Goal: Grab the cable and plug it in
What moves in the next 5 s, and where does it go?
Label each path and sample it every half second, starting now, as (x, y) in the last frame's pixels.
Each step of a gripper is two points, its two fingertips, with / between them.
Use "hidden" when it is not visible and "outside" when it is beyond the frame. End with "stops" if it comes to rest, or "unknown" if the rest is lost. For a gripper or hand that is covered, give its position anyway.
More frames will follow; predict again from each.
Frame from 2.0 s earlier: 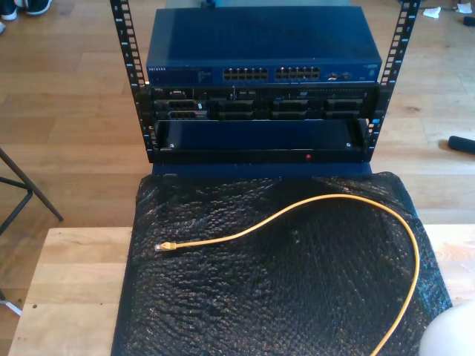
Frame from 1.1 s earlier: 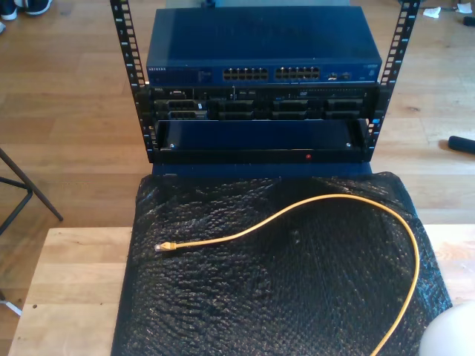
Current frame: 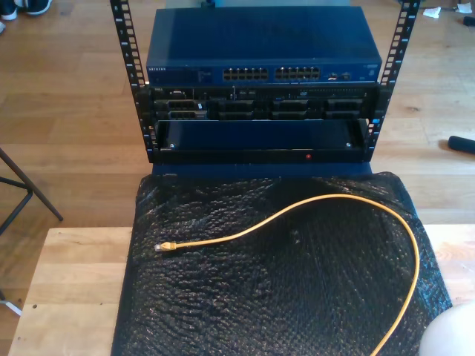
robot's left gripper: outside outside outside outside outside outside (45, 328)/outside (65, 303)/(60, 352) (65, 305)/(63, 353) (60, 300)/(58, 348) (50, 285)/(47, 331)
robot's right gripper: outside outside outside outside outside outside outside outside outside (458, 170)/(456, 125) (353, 188)/(348, 145)

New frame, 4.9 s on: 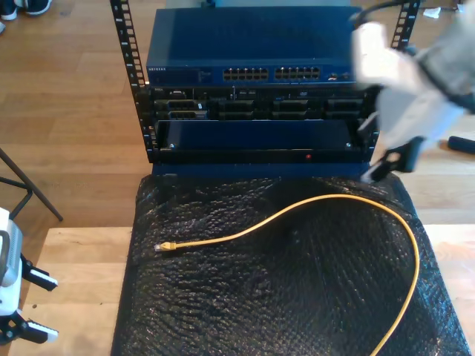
yellow ethernet cable: (334, 196) (334, 196) (334, 196) (334, 196) (334, 196) (334, 196) (334, 196) (334, 196) (335, 196) (335, 196) (347, 194)
robot's left gripper: (51, 286)/(49, 333) (42, 295)/(38, 341) (41, 296)/(38, 341) stops
robot's right gripper: (377, 177)/(373, 133) (275, 213)/(274, 172) (216, 234)/(218, 195) (192, 249)/(192, 216) (189, 245)/(189, 224) (179, 251)/(178, 231) (179, 251)/(178, 236) (179, 252)/(179, 241) (176, 251)/(176, 239) (183, 254)/(182, 242) (181, 247)/(181, 241)

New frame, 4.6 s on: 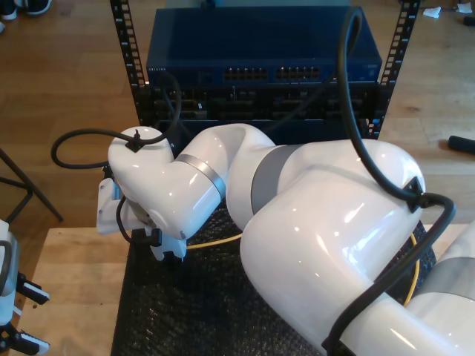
yellow ethernet cable: (335, 197) (350, 193) (364, 190) (387, 201) (406, 214) (414, 221) (415, 222) (415, 224) (416, 224) (416, 225) (399, 225)
robot's left gripper: (43, 299)/(39, 344) (43, 299)/(40, 345) (49, 301)/(44, 347) (93, 254)/(87, 298) (185, 211)/(182, 253) (245, 184)/(245, 225) (255, 154)/(256, 196) (275, 171)/(273, 202) (276, 179)/(276, 191) (276, 183)/(276, 188) (260, 199)/(259, 202)
robot's right gripper: (183, 254)/(182, 242) (182, 243)/(182, 237) (218, 198)/(218, 192) (245, 194)/(245, 189) (294, 196)/(294, 190) (304, 191)/(304, 185) (300, 192)/(300, 186) (300, 194)/(299, 188) (299, 195)/(299, 189) (297, 201)/(297, 188) (327, 182)/(319, 136)

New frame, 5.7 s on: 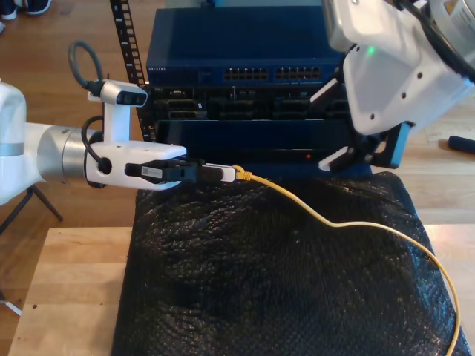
yellow ethernet cable: (381, 226) (370, 234) (360, 240) (354, 243) (351, 242) (350, 241) (348, 240) (346, 239) (349, 236) (351, 232) (360, 229)
robot's left gripper: (231, 178)/(229, 179) (224, 173)/(221, 173) (216, 161)/(211, 161) (208, 154)/(203, 154) (207, 155)/(201, 154) (206, 151)/(200, 150) (205, 150)/(199, 150) (204, 148)/(198, 148) (204, 148)/(198, 148) (213, 152)/(181, 149) (204, 134)/(161, 132)
robot's right gripper: (330, 163)/(323, 103) (272, 175)/(261, 105) (246, 187)/(235, 113) (231, 178)/(222, 117) (231, 156)/(228, 121) (228, 154)/(226, 123) (221, 157)/(219, 127) (221, 155)/(219, 129) (220, 147)/(219, 137) (220, 147)/(220, 138) (219, 142)/(219, 133)

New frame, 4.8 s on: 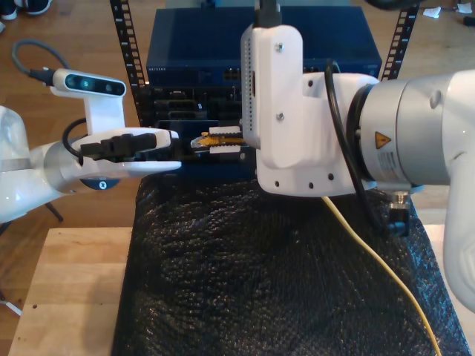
yellow ethernet cable: (350, 231) (375, 225) (400, 219) (425, 212) (427, 217) (427, 224) (425, 229) (423, 233) (419, 240) (416, 248) (416, 248)
robot's left gripper: (216, 150)/(166, 146) (177, 110)/(142, 110) (167, 136)/(150, 140) (126, 171)/(123, 189) (70, 216)/(58, 247) outside outside outside outside outside outside
robot's right gripper: (220, 145)/(220, 136) (232, 149)/(232, 140) (319, 163)/(319, 156) (354, 185)/(354, 179) (373, 179)/(374, 173) (366, 182)/(366, 177) (362, 186)/(362, 180) (363, 188)/(363, 183) (364, 192)/(364, 187) (334, 174)/(334, 169) (321, 156)/(321, 150)

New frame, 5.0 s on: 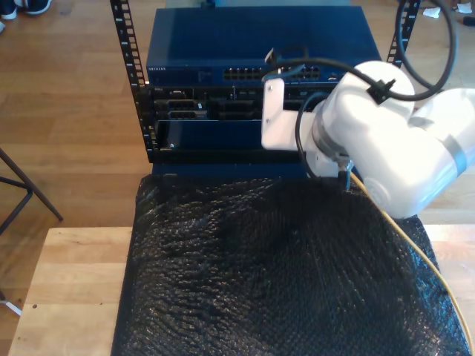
yellow ethernet cable: (416, 248) (420, 231) (423, 237) (422, 228) (424, 225) (426, 226) (426, 229) (423, 233) (418, 219) (419, 220) (422, 234)
robot's right gripper: (321, 156)/(321, 150) (332, 127)/(333, 121) (311, 120)/(312, 114) (329, 99)/(329, 94) (330, 98)/(330, 92) (328, 97)/(328, 91) (331, 91)/(331, 85) (316, 98)/(315, 92) (304, 73)/(303, 68) (301, 73)/(301, 68) (315, 99)/(315, 94)

